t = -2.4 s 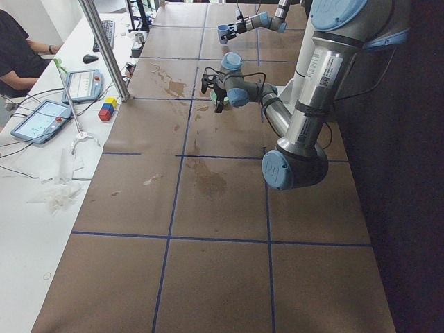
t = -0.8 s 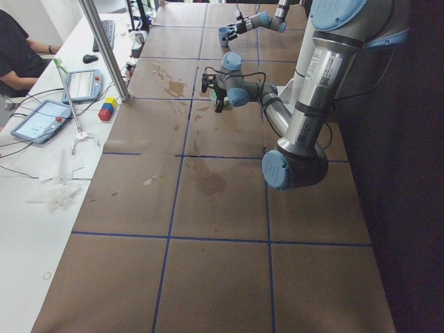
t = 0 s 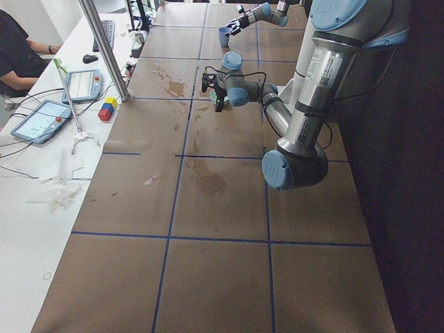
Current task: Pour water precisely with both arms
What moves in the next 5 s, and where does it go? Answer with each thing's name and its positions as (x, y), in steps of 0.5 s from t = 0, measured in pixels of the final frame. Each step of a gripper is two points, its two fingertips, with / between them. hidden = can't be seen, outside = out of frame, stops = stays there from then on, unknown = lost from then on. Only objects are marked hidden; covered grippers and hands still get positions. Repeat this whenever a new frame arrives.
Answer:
robot's left gripper: (217, 111)/(218, 97) (217, 112)/(218, 97) (217, 112)/(218, 97) (218, 113)/(218, 98) (219, 109)/(219, 95) (222, 105)/(222, 91) (225, 106)/(223, 93) (224, 106)/(221, 93) stops
robot's right gripper: (226, 35)/(224, 29) (225, 31)/(223, 25) (222, 28)/(220, 22) (218, 23)/(217, 18) (216, 18)/(215, 13) (215, 12)/(212, 6) (219, 8)/(216, 3) (226, 10)/(222, 6) (224, 6)/(221, 4) (221, 2)/outside (220, 1)/outside

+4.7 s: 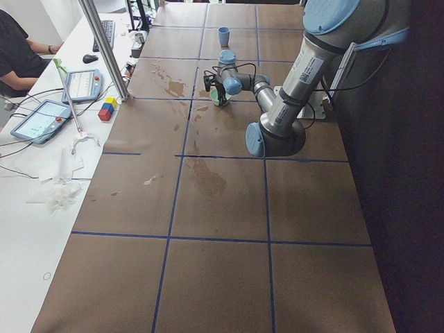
light green bowl: (220, 97) (219, 96) (218, 96) (217, 97) (214, 107) (210, 123) (209, 141) (210, 164) (212, 173) (215, 182) (216, 186)
robot's left gripper: (221, 106)/(220, 100) (221, 106)/(221, 104) (221, 104)/(221, 104) (222, 106)/(221, 106) (215, 115)/(215, 115) (211, 133)/(211, 133) (209, 153)/(209, 152) (210, 174)/(211, 174) (213, 192)/(213, 191) (212, 197)/(213, 196) (211, 201)/(213, 195)

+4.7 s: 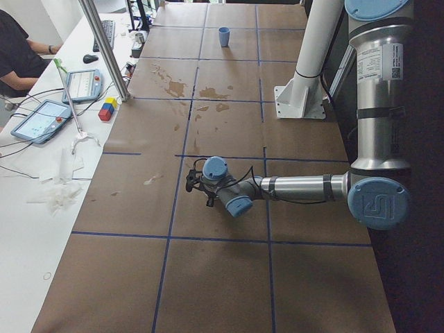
robot's left gripper: (212, 198)/(213, 196) (210, 203)/(212, 193) (202, 208)/(204, 193) (191, 224)/(197, 201) (188, 227)/(194, 204) (195, 229)/(203, 205) (209, 239)/(216, 214) (211, 239)/(216, 214) (209, 238)/(215, 213) (208, 238)/(215, 213) (212, 243)/(218, 217)
robot's right gripper: outside outside (218, 2)/outside (220, 4)/outside (221, 3)/outside (223, 3)/outside (226, 3)/outside (229, 5)/outside (235, 5)/(233, 1) stops

